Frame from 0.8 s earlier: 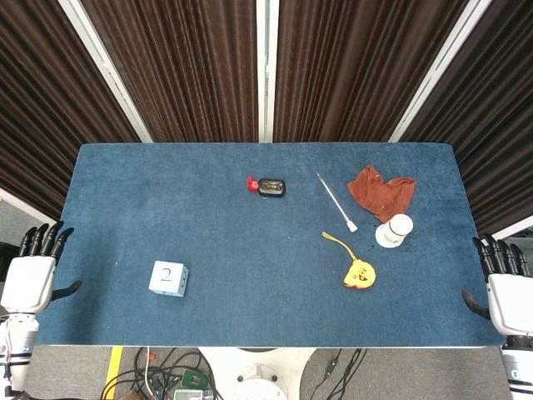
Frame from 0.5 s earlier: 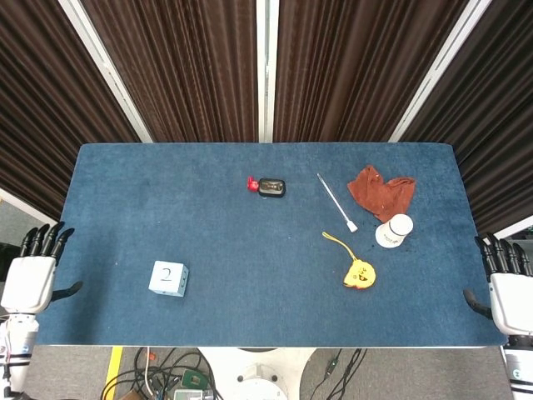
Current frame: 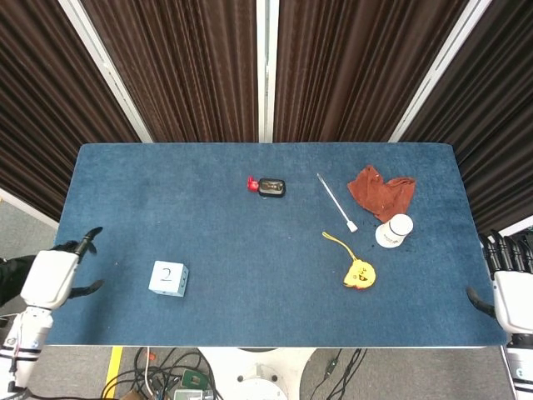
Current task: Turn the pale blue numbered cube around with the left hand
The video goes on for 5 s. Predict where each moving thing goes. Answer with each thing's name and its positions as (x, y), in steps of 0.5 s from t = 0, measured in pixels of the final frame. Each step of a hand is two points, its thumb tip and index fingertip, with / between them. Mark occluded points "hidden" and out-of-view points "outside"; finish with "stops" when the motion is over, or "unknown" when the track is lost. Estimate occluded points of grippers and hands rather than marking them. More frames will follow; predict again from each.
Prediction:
left robot hand: (102, 281)/(102, 228) (129, 309)/(141, 280) (145, 322)/(162, 303) (152, 314)/(169, 295) (162, 308)/(181, 289) (171, 302)/(191, 284) (176, 293)/(195, 276) (174, 289)/(192, 273) (171, 300)/(189, 285) (171, 301)/(188, 286) (174, 297)/(191, 281)

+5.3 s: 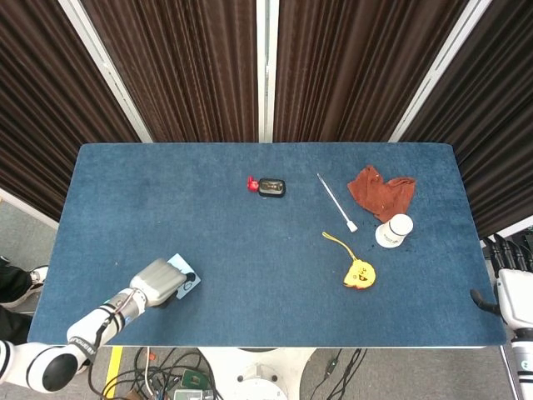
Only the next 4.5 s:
pale blue numbered cube: (178, 277) (182, 275) (181, 272) (172, 269) (167, 269) (163, 267) (155, 263) stops
left robot hand: (176, 293)/(193, 277) (182, 288)/(200, 271) (182, 278)/(199, 262) (173, 269)/(187, 253) (164, 265)/(177, 249) (151, 264)/(165, 247) (135, 263)/(149, 244) (129, 255)/(141, 235) (112, 248)/(119, 215) (90, 252)/(88, 202)
right robot hand: (471, 290)/(485, 238) (471, 291)/(484, 238) (471, 291)/(485, 238) (471, 291)/(484, 238) (470, 291)/(482, 238) (468, 291)/(480, 238) (467, 291)/(478, 238) (467, 291)/(478, 237) (474, 289)/(488, 236) (482, 288)/(499, 234)

